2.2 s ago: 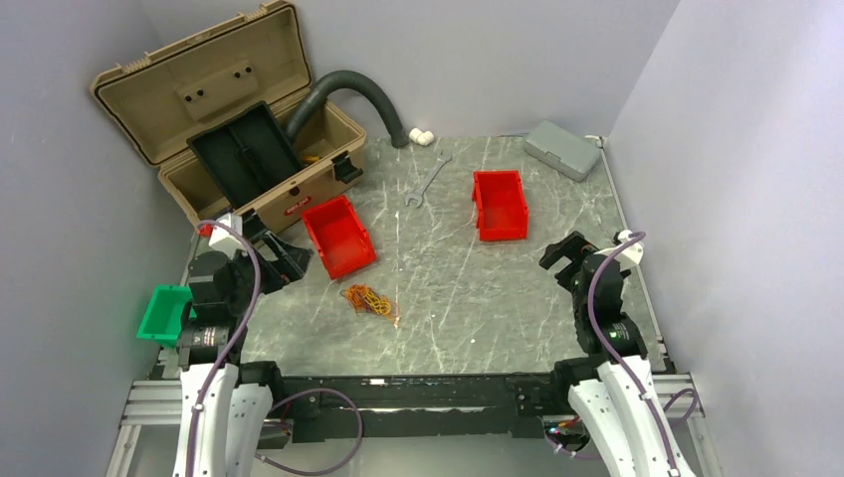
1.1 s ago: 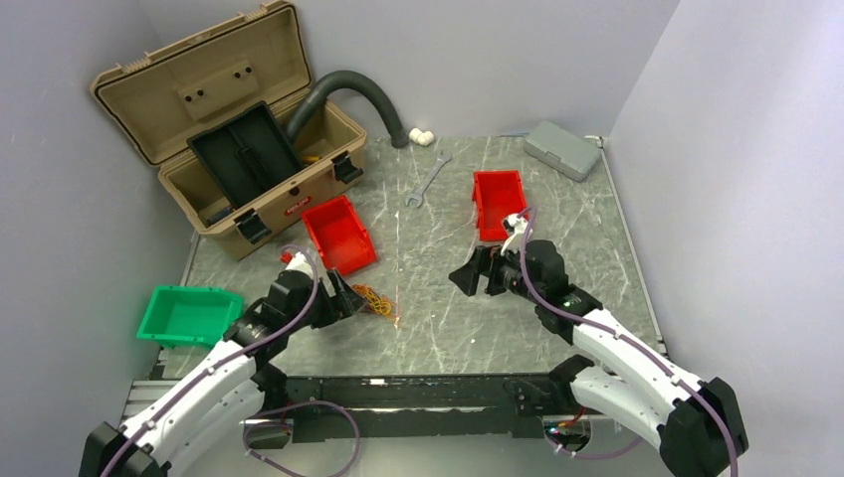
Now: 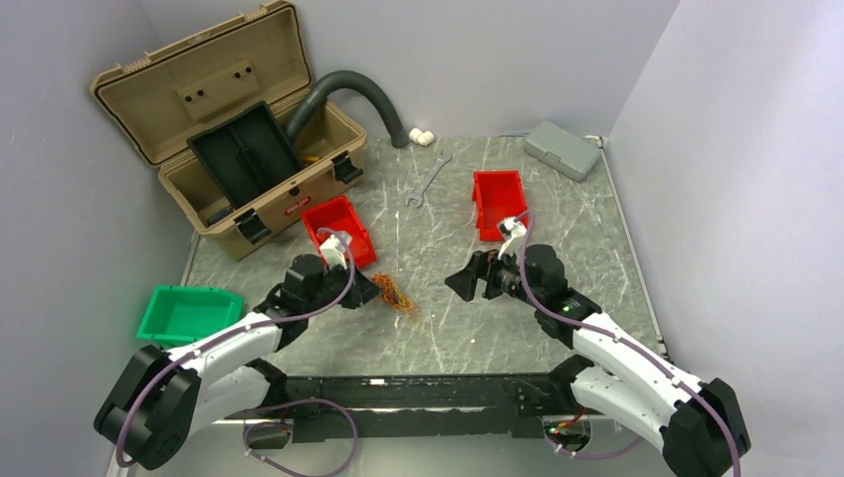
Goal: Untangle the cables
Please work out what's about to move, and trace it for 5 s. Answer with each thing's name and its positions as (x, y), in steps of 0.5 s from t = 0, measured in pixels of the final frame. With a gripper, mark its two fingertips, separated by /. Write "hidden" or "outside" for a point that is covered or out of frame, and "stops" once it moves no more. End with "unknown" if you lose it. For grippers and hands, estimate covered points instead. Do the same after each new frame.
yellow cable: (400, 299) (417, 304) (417, 302) (417, 300) (409, 286) (409, 297) (414, 311) (415, 302) (416, 293) stops
orange cable: (389, 290) (407, 295) (409, 293) (411, 290) (401, 281) (401, 291) (407, 304) (407, 296) (407, 288) stops
dark purple cable: (394, 295) (411, 300) (413, 298) (414, 296) (420, 283) (422, 293) (420, 309) (419, 301) (418, 294) (416, 290) (412, 290)
robot's left gripper: (383, 289)/(383, 289) (400, 296)/(400, 296) (403, 295)/(403, 295) (406, 293)/(406, 293) (387, 278)/(387, 278) (388, 290)/(388, 290) (407, 301)/(407, 301) (413, 296)/(413, 296) (382, 288)/(382, 288) (376, 292)/(393, 296) (382, 291)/(398, 293)
robot's right gripper: (446, 279)/(472, 271) (438, 290)/(456, 276) (429, 306)/(440, 293) (422, 315)/(426, 309) (456, 273)/(456, 273) (475, 276)/(500, 276) (424, 305)/(444, 292) (427, 295)/(427, 295) (510, 271)/(511, 271) (450, 286)/(478, 279) (418, 287)/(438, 280)

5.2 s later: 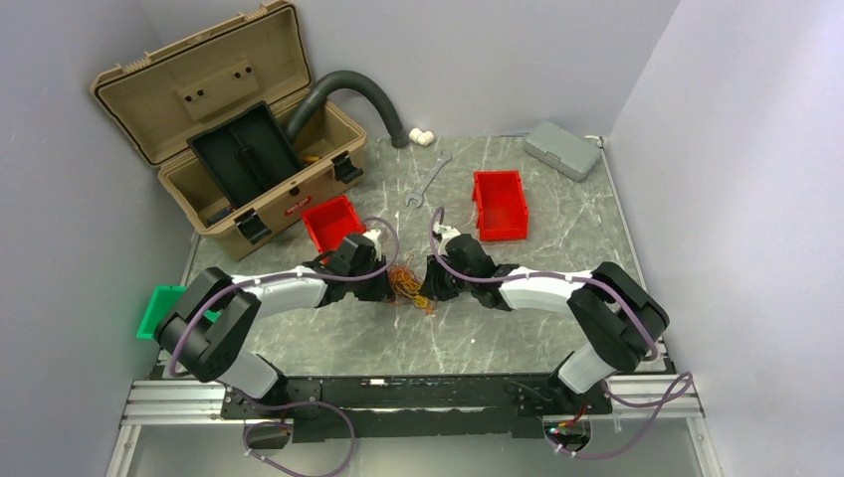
yellow cable: (415, 293) (422, 289) (434, 285) (439, 281) (435, 277) (431, 276) (425, 282) (420, 288) (416, 293) (421, 290) (426, 280)
orange cable: (405, 283) (408, 285) (412, 290) (420, 291) (432, 288) (438, 286) (429, 288) (420, 289) (418, 296) (422, 296) (426, 296)
dark purple cable: (410, 290) (414, 290) (421, 289) (426, 286) (428, 281) (428, 278) (420, 284) (411, 289) (400, 292) (409, 280) (419, 275)
robot's left gripper: (391, 295)/(393, 295) (364, 282)/(364, 282) (349, 281)/(375, 282) (393, 279)/(415, 288) (422, 281)/(422, 281) (372, 265)/(372, 265) (352, 277)/(364, 278) (384, 270)/(407, 281) (418, 286)/(418, 286) (423, 279)/(423, 279) (427, 269)/(427, 269)
robot's right gripper: (420, 292)/(423, 291) (469, 269)/(469, 270) (471, 281)/(472, 281) (440, 283)/(441, 283) (446, 280)/(446, 279) (517, 273)/(518, 273) (473, 272)/(504, 275) (442, 284)/(470, 279) (432, 287)/(459, 282) (439, 295)/(463, 286) (431, 297)/(452, 285)

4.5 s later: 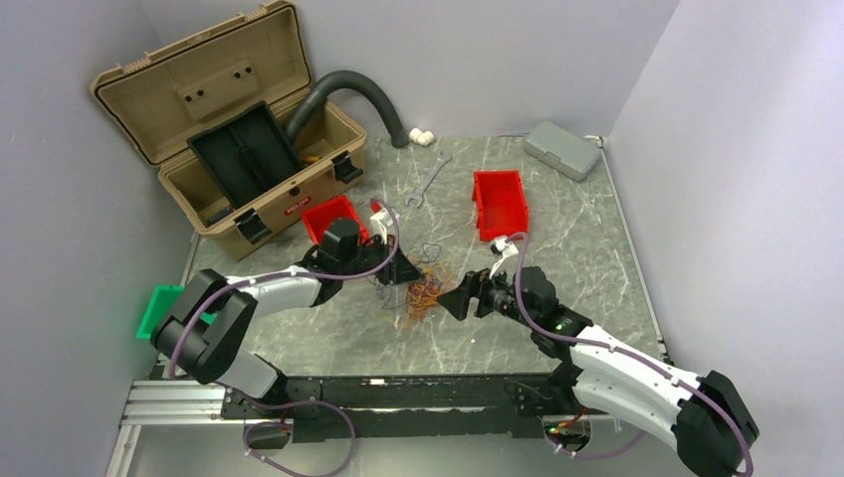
yellow cable: (422, 290) (426, 279) (413, 247) (419, 259) (426, 271) (431, 275) (433, 275) (430, 273) (429, 268) (409, 244) (385, 228)
orange cable: (422, 296) (426, 296) (453, 274) (471, 274) (488, 274) (495, 270) (497, 268) (497, 268) (500, 272) (502, 273) (509, 269)
dark purple cable: (410, 279) (419, 274) (428, 253) (441, 260) (453, 267) (465, 269) (471, 269) (471, 269) (457, 268) (475, 270) (491, 272)
robot's left gripper: (425, 277)/(425, 277) (427, 269)/(427, 269) (402, 233)/(402, 233) (389, 240)/(390, 240) (377, 237)/(404, 244) (408, 264)/(433, 275) (411, 280)/(432, 288) (415, 276)/(415, 276) (397, 248)/(397, 248) (393, 231)/(393, 231) (359, 204)/(359, 204)
robot's right gripper: (438, 297)/(461, 287) (430, 297)/(450, 285) (479, 271)/(479, 271) (508, 259)/(509, 259) (503, 243)/(536, 252) (518, 262)/(546, 274) (511, 290)/(534, 301) (500, 284)/(524, 292) (458, 265)/(479, 261) (408, 271)/(429, 256) (432, 262)/(452, 259)

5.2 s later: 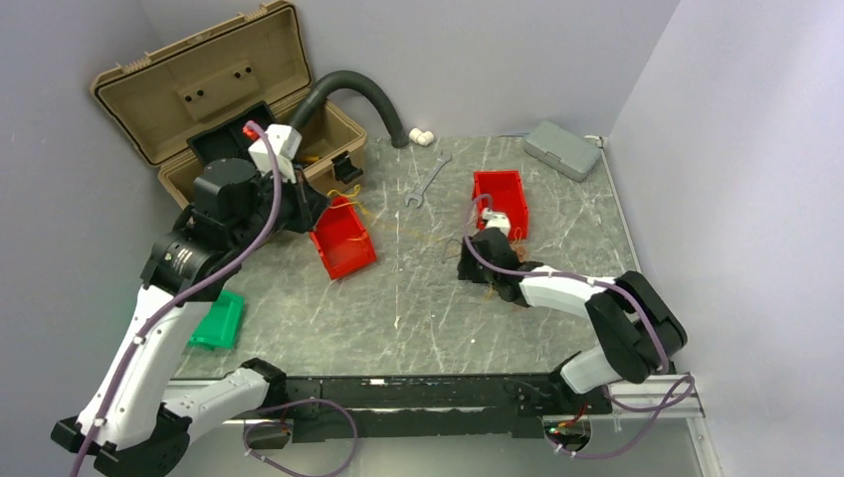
yellow cable: (376, 223) (354, 229) (355, 229) (362, 231) (362, 231) (432, 254) (470, 262) (461, 269) (454, 287) (450, 299) (445, 301)
orange cable: (512, 268) (522, 270) (528, 272) (535, 274) stops
dark purple cable: (497, 273) (512, 271) (513, 277) stops
robot's left gripper: (329, 198)/(329, 198) (265, 213)/(265, 213) (303, 213)/(303, 213) (313, 210)/(313, 210) (309, 206)/(309, 206) (255, 210)/(255, 210) (312, 212)/(340, 218) (373, 225)/(397, 243) (400, 236)/(420, 254) (417, 238)/(433, 257) (444, 255)/(444, 255)
robot's right gripper: (460, 266)/(479, 267) (499, 267)/(522, 275) (470, 256)/(499, 254) (424, 254)/(447, 236) (431, 259)/(434, 257) (504, 221)/(505, 221) (488, 205)/(488, 205) (466, 223)/(466, 223) (451, 249)/(452, 249) stops

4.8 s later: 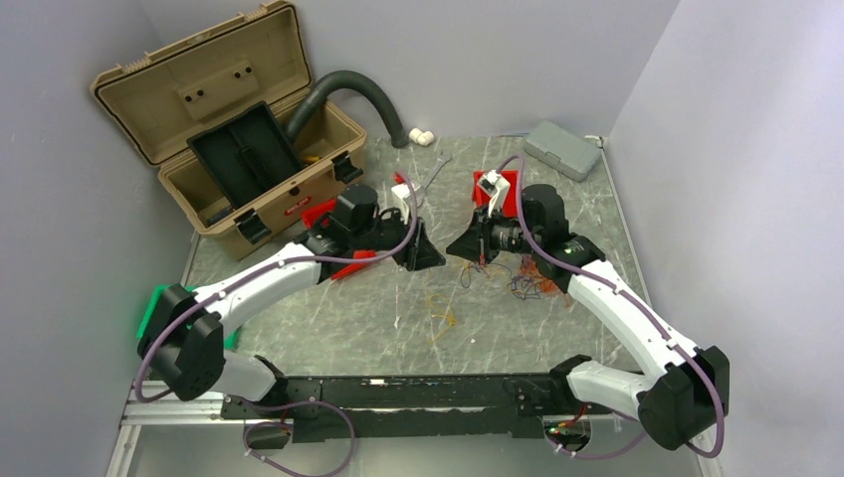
yellow cable: (450, 299) (437, 304) (434, 307) (424, 290) (394, 277) (376, 274) (378, 282) (388, 298) (397, 313) stops
orange cable: (539, 273) (539, 273) (539, 273) (530, 271) (523, 270) stops
dark purple cable: (516, 281) (521, 282) (518, 282) (493, 271) (479, 273) (494, 283) (502, 286) stops
robot's left gripper: (435, 250)/(445, 260) (438, 250)/(438, 250) (433, 252)/(433, 252) (409, 241)/(409, 241) (357, 231)/(357, 231) (365, 240)/(365, 240) (362, 238)/(362, 238) (378, 285)/(379, 285) (368, 291)/(402, 298) (379, 293)/(411, 300) (397, 294)/(402, 294)
robot's right gripper: (447, 249)/(447, 249) (444, 267)/(463, 254) (441, 262)/(465, 248) (478, 253)/(487, 253) (502, 266)/(526, 273) (452, 264)/(484, 251) (430, 263)/(460, 246) (437, 272)/(468, 256) (442, 279)/(473, 267) stops

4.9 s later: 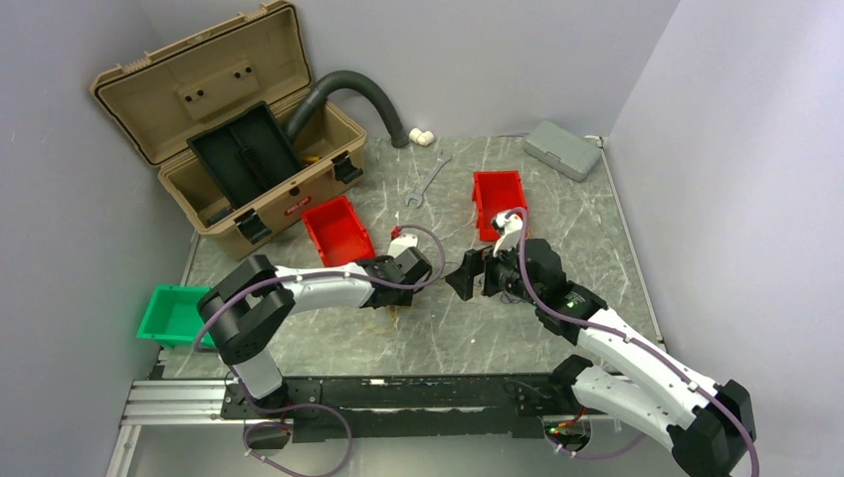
yellow cable: (393, 311) (388, 320) (361, 303) (306, 284) (228, 300) (213, 310) (222, 311) (234, 310) (245, 310) (237, 311) (227, 314)
green plastic bin: (190, 316) (190, 316) (190, 316) (190, 316) (190, 316) (190, 316) (199, 315) (210, 315) (220, 314) stops
robot's left gripper: (390, 293)/(403, 295) (397, 300)/(397, 300) (375, 283)/(375, 283) (324, 257)/(324, 257) (194, 280)/(194, 280) (193, 313)/(193, 313) (173, 321)/(174, 320) (218, 322)/(218, 322) (233, 311)/(233, 310) (199, 324)/(201, 309) (179, 318)/(186, 279)

